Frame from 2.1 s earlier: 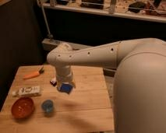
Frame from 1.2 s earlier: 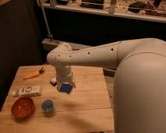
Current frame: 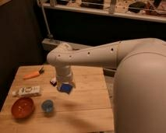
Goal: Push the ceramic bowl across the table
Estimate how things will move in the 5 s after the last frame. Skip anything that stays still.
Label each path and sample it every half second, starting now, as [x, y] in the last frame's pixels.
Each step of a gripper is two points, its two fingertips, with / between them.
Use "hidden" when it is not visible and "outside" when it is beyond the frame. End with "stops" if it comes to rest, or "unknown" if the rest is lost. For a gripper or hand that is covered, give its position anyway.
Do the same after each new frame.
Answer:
robot's right gripper: [58, 87]/[74, 86] [55, 87]/[71, 83] [45, 89]/[59, 79] [42, 92]/[51, 79] [41, 94]/[45, 80] [39, 95]/[43, 81] [36, 100]/[38, 86] [39, 99]/[41, 85] [35, 99]/[38, 85] [37, 102]/[39, 88] [37, 102]/[39, 89]

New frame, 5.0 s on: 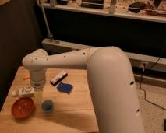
red-brown ceramic bowl: [23, 108] [23, 108] [23, 108] [23, 108] [23, 108] [23, 108] [22, 108] [18, 110] [15, 112] [13, 113] [13, 113]
robot's right gripper: [37, 102]/[39, 89] [29, 104]/[30, 89] [31, 106]/[30, 92] [33, 105]/[30, 91] [34, 106]/[31, 93] [35, 107]/[32, 95] [32, 109]/[28, 97] [27, 110]/[22, 99] [20, 112]/[15, 101] [20, 110]/[14, 99] [28, 105]/[22, 94]

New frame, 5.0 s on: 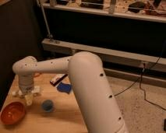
red-brown ceramic bowl: [13, 113] [13, 113] [13, 113] [13, 113] [13, 113] [10, 116] [7, 119] [5, 121] stops
robot's right gripper: [28, 105]/[22, 94] [29, 110]/[23, 99] [29, 112]/[23, 101] [28, 112]/[22, 102] [27, 114]/[21, 103] [25, 116]/[18, 106] [18, 119]/[11, 109] [16, 120]/[11, 109] [15, 119]/[11, 108] [20, 116]/[14, 105] [23, 116]/[17, 106]

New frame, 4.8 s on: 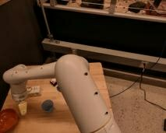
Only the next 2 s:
red-brown ceramic bowl: [6, 121] [4, 122] [1, 123] [0, 124] [0, 126]
robot's right gripper: [22, 116]/[16, 105] [23, 118]/[17, 108] [15, 121]/[7, 111] [10, 124]/[1, 114] [3, 125]/outside

